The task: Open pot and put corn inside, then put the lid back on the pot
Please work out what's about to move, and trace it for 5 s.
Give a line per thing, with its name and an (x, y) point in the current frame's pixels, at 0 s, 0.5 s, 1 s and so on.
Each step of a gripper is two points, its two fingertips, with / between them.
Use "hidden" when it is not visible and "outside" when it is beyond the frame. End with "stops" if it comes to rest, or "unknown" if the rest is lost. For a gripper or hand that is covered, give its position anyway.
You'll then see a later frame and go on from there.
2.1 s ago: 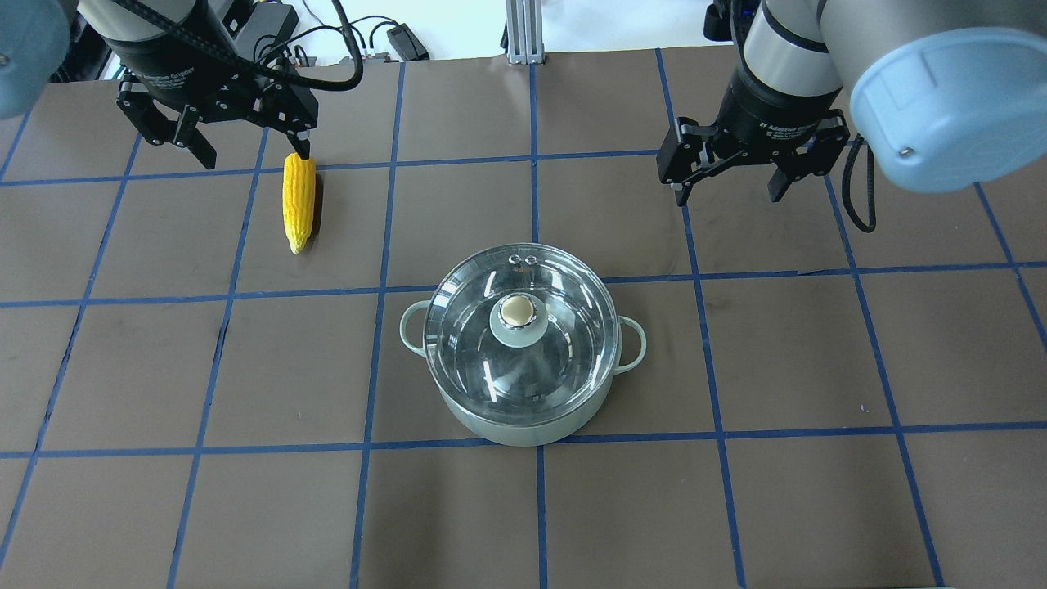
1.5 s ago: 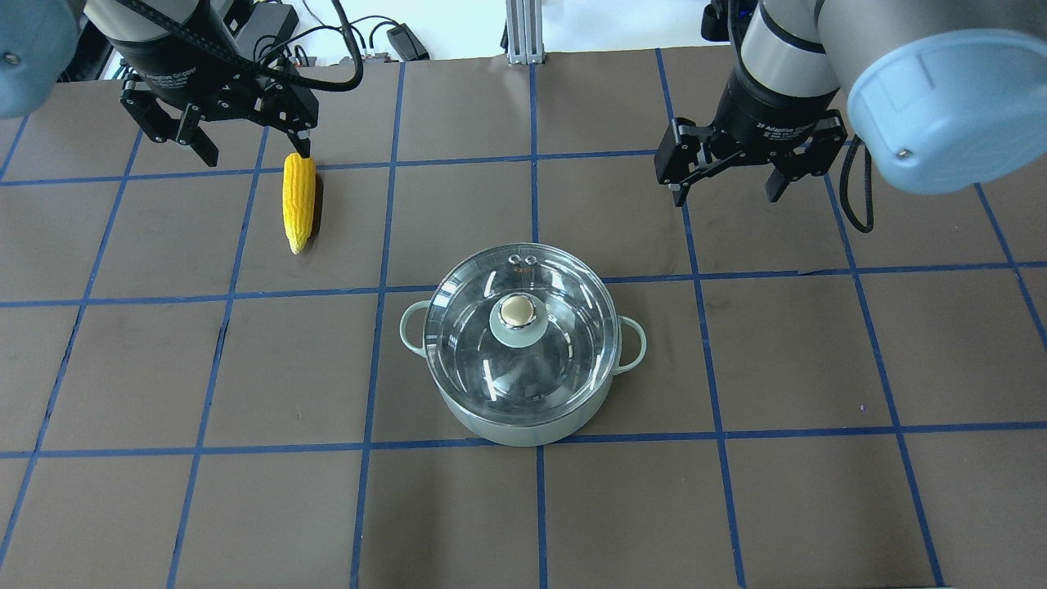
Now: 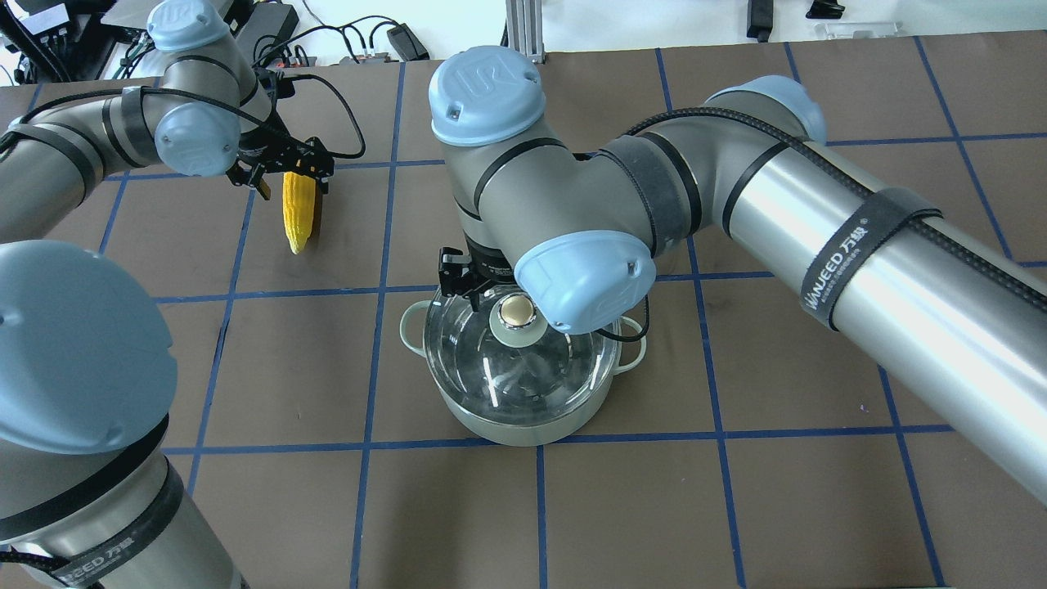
yellow corn cob: (299, 203) (301, 203) (302, 203) (289, 183) (272, 170) (309, 167) (356, 187) (403, 210) (457, 253) (496, 304) (513, 339)
glass pot lid with knob: (520, 332) (520, 332) (520, 332) (520, 332) (520, 332) (529, 311) (604, 278) (689, 243) (743, 223) stops
robot's left gripper: (272, 196)/(324, 190) (279, 205)/(330, 200) (291, 209)/(325, 206) (283, 192)/(308, 190) (265, 173)/(288, 171) (301, 168)/(324, 165) (342, 174)/(366, 170) (384, 199)/(409, 195) (445, 249)/(470, 245) (490, 305)/(516, 301) (497, 343)/(522, 340)
robot's right gripper: (480, 305)/(555, 304) (486, 317)/(556, 316) (486, 321)/(546, 322) (496, 323)/(536, 323) (498, 321)/(537, 321) (505, 298)/(546, 299) (545, 270)/(588, 271) (664, 226)/(709, 224) (731, 209)/(777, 207) stops

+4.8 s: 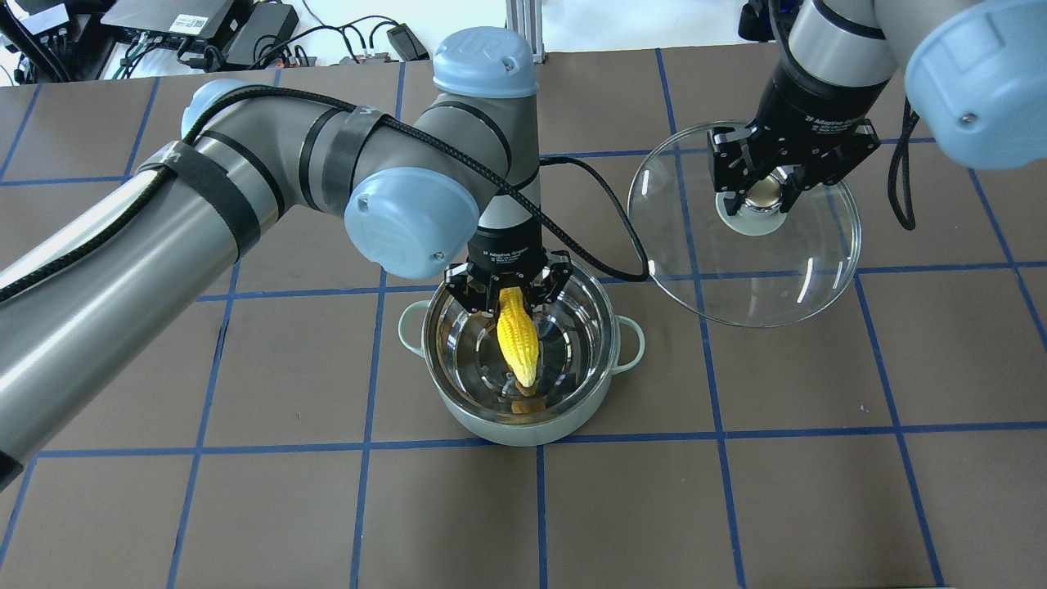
yellow corn cob: (515, 329) (510, 349) stops
glass pot lid with knob: (744, 224) (744, 225) (702, 238) (648, 254) (594, 269) (557, 296) (524, 324) (520, 327) stops
robot's left gripper: (500, 323)/(525, 320) (494, 350)/(521, 347) (457, 319)/(531, 311) (350, 232)/(426, 223) (256, 206)/(335, 203) (173, 193)/(254, 191) (191, 180)/(271, 170) (212, 170)/(295, 158) (235, 169)/(318, 160) stops
robot's right gripper: (732, 210)/(778, 208) (732, 211)/(778, 209) (732, 213)/(778, 210) (699, 225)/(745, 222) (551, 266)/(593, 265) (506, 297)/(546, 296) (500, 313)/(539, 312) (500, 315)/(539, 314) (502, 321)/(541, 320) stops

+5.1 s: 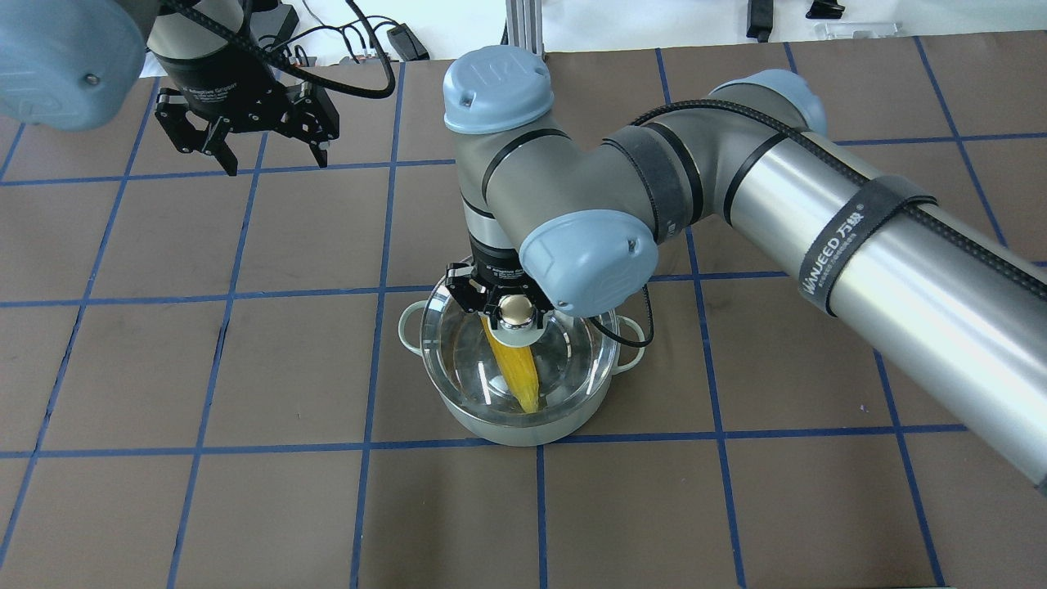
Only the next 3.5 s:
robot's right gripper: (498, 324)/(537, 323) (498, 325)/(538, 324) (482, 319)/(556, 319) (486, 301)/(563, 301) (536, 257)/(616, 259) (690, 204)/(778, 205) (716, 200)/(805, 199) (724, 200)/(815, 197)

